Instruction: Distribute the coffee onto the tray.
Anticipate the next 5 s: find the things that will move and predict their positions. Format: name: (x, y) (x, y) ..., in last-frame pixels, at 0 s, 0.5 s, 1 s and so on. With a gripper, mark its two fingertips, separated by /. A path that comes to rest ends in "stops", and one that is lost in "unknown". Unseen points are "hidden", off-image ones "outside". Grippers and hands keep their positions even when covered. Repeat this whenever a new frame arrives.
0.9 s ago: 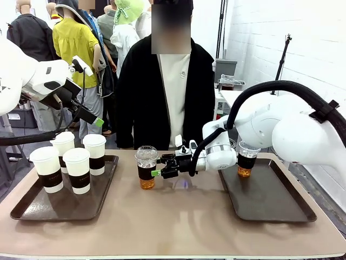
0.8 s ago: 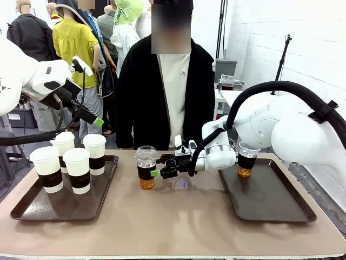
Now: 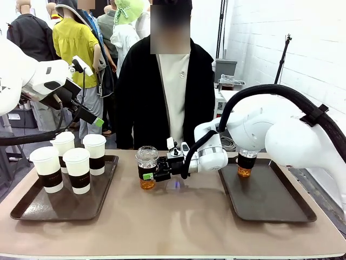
clear plastic cup with black sleeve: (147, 167) (146, 168) (153, 164) (178, 151) (215, 157) (238, 165) (254, 174) (259, 179) stops
robot's right gripper: (143, 166)/(143, 177) (140, 168)/(140, 175) (143, 164)/(143, 171) (168, 149)/(169, 156) (207, 157)/(208, 164) (230, 165)/(231, 173) (245, 173)/(246, 182) (251, 178)/(252, 186) (251, 180)/(251, 188) (251, 179)/(251, 186) (254, 179)/(254, 189)

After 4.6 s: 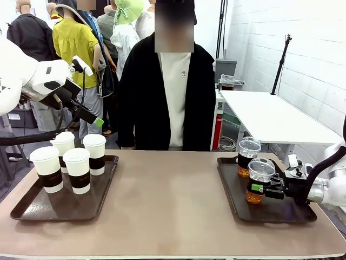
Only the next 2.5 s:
robot's right gripper: (251, 178)/(251, 187) (255, 179)/(255, 189) (258, 182)/(258, 192) (269, 187)/(267, 196) stops

